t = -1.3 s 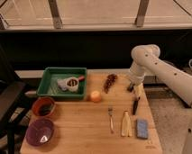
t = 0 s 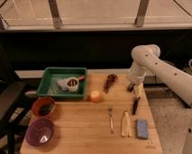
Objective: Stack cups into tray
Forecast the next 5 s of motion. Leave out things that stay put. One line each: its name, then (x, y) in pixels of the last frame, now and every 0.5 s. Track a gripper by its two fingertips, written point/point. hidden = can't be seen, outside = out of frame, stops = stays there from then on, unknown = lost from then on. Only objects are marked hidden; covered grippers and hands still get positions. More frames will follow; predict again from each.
robot's right gripper: (136, 98)/(120, 85) (136, 98)/(120, 85) (137, 98)/(120, 85) (128, 89)/(110, 79) (109, 86)/(89, 80) (98, 85)/(78, 81) (97, 86)/(77, 81) (86, 86)/(66, 82) (85, 87)/(66, 82) (86, 88)/(68, 83) (88, 89)/(71, 83)

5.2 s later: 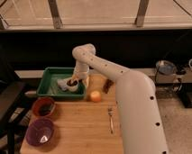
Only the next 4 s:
white paper cup with wrapper: (72, 84) (73, 85) (72, 79) (74, 69) (74, 68) (73, 75) (72, 81) (73, 84) (75, 85)
robot's right gripper: (86, 89)/(73, 85) (80, 88)/(76, 86) (80, 81)/(75, 80) (83, 70)/(79, 68) (84, 70)/(80, 68) (81, 77)/(77, 75) (83, 85)/(72, 81) (85, 87)/(68, 81) (86, 86)/(68, 78)

